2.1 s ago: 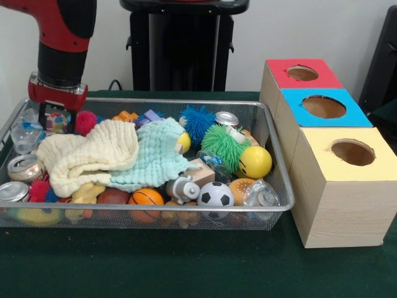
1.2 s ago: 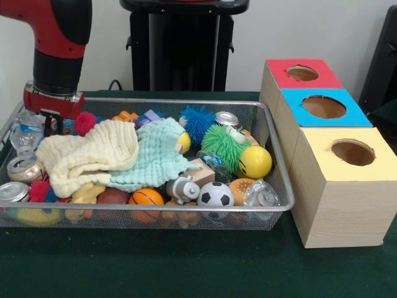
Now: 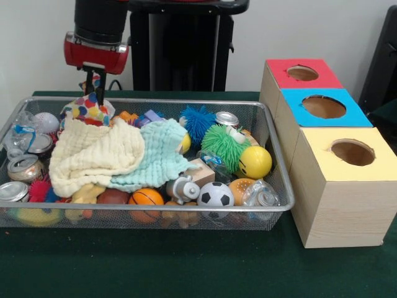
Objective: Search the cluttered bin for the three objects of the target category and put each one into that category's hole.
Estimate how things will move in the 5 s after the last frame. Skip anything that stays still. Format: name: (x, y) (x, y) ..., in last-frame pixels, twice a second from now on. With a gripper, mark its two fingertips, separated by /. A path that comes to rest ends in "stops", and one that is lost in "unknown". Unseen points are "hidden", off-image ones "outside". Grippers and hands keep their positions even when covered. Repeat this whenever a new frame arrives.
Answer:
polka dot cloth: (87, 118) (102, 109) (111, 95) (126, 82) (165, 81) (228, 97) (265, 105) (288, 116) (302, 130) (305, 140) (303, 139)
cream cloth: (94, 154) (101, 154) (103, 157) (104, 159) (105, 159) (101, 157) stops
gripper: (90, 105)/(90, 105) (112, 90)/(112, 90) (131, 67)/(131, 67) (152, 59)/(152, 59) (197, 53)/(197, 53) (256, 45)/(256, 45) (296, 53)/(296, 53) (322, 69)/(322, 69) (336, 97)/(336, 97) (333, 122)/(333, 122) (340, 136)/(340, 136)

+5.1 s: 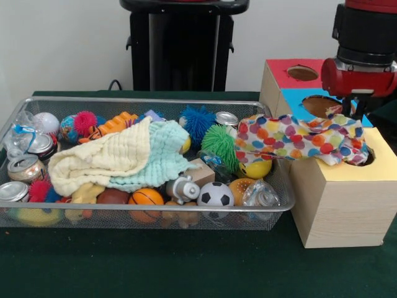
polka dot cloth: (303, 138) (309, 127) (308, 124) (308, 123) (307, 125) (304, 127) stops
gripper: (344, 136)/(344, 136) (367, 136)/(367, 136) (365, 161)/(365, 161) (365, 163)/(365, 163) (364, 162)/(364, 162) (359, 164)/(359, 164) (355, 165)/(355, 165) stops

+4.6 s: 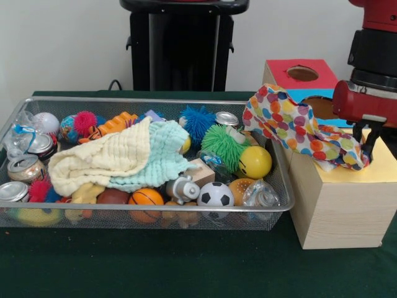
polka dot cloth: (302, 129) (302, 129) (300, 130) (300, 130) (300, 130) (300, 129) (297, 134) (292, 142) stops
gripper: (354, 167)/(354, 167) (354, 166)/(354, 166) (352, 166)/(352, 166) (351, 166)/(351, 166) (351, 166)/(351, 166) (351, 167)/(351, 167) (351, 169)/(351, 169) (329, 192)/(329, 192) (329, 192)/(329, 192) (331, 193)/(329, 193) (334, 193)/(330, 193)

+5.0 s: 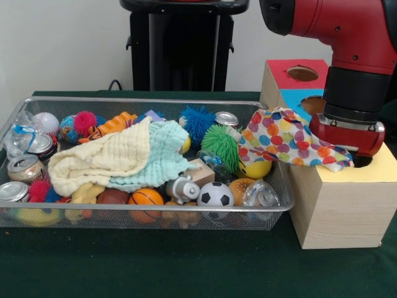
polka dot cloth: (292, 141) (292, 141) (292, 141) (293, 140) (294, 139) (299, 140) (306, 144) (311, 144) (313, 143) stops
gripper: (334, 193)/(330, 193) (331, 193)/(331, 193) (330, 193)/(330, 193) (330, 188)/(330, 188) (333, 173)/(333, 173) (339, 154)/(339, 154) (345, 139)/(345, 139) (360, 133)/(333, 131) (367, 129)/(340, 127) (377, 105)/(349, 104) (380, 86)/(356, 84)

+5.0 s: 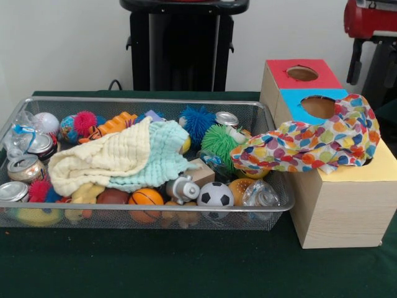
polka dot cloth: (315, 141) (315, 141) (315, 141) (315, 141) (315, 141) (315, 143) (313, 145) (308, 148) (299, 145) (296, 151) (297, 155)
gripper: (382, 87)/(354, 86) (364, 78)/(364, 78) (356, 75)/(356, 75) (337, 100)/(337, 100) (331, 123)/(331, 123) (332, 126)/(332, 126) (337, 133)/(337, 133) (341, 144)/(341, 144) (337, 155)/(337, 155) (333, 183)/(333, 183) (339, 196)/(339, 196)

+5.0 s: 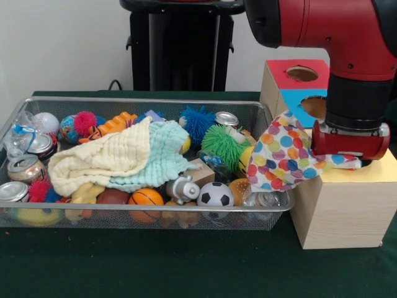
polka dot cloth: (297, 155) (297, 151) (298, 151) (298, 151) (298, 151) (298, 151) (298, 151) (298, 151) (298, 151) (301, 155) (313, 148)
gripper: (340, 196)/(340, 196) (352, 179)/(352, 179) (367, 126)/(367, 126) (376, 105)/(376, 105) (360, 105)/(360, 105) (355, 118)/(355, 118) (344, 126)/(344, 126) (331, 136)/(331, 136) (317, 151)/(317, 151) (317, 160)/(317, 160) (330, 155)/(330, 155)

